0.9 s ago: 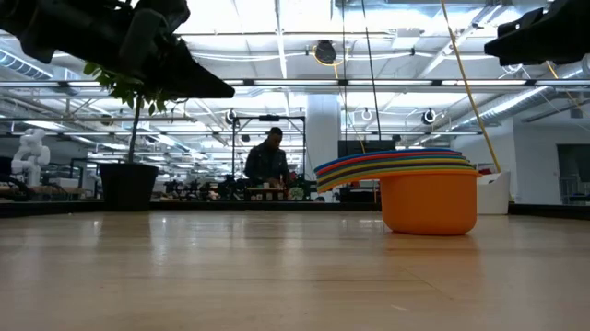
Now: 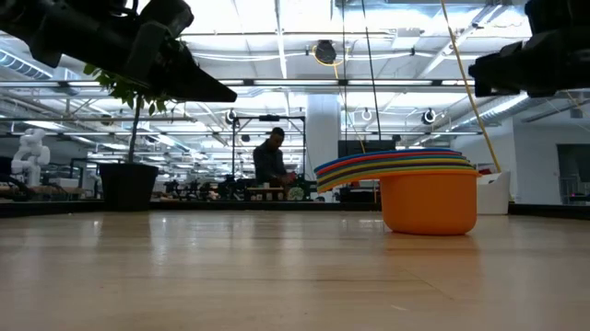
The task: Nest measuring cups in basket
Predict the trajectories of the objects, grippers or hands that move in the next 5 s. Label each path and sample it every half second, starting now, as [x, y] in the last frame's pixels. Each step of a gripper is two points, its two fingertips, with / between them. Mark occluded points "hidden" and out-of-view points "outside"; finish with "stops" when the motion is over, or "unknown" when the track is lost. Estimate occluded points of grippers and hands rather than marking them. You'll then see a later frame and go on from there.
robot's left gripper: [238, 97]/[238, 97] [237, 96]/[237, 96] [234, 104]/[234, 104] [233, 107]/[233, 107] [179, 100]/[179, 100] [160, 91]/[160, 90] [142, 81]/[142, 80] [146, 81]/[146, 81] [142, 80]/[141, 80] [140, 79]/[140, 78] [141, 72]/[141, 72]
robot's right gripper: [474, 60]/[474, 60] [473, 73]/[473, 73] [468, 75]/[468, 75] [465, 66]/[465, 66] [462, 72]/[462, 72] [462, 87]/[462, 87] [462, 86]/[462, 86] [466, 82]/[466, 82] [466, 83]/[466, 83] [469, 83]/[469, 83] [472, 79]/[472, 79]

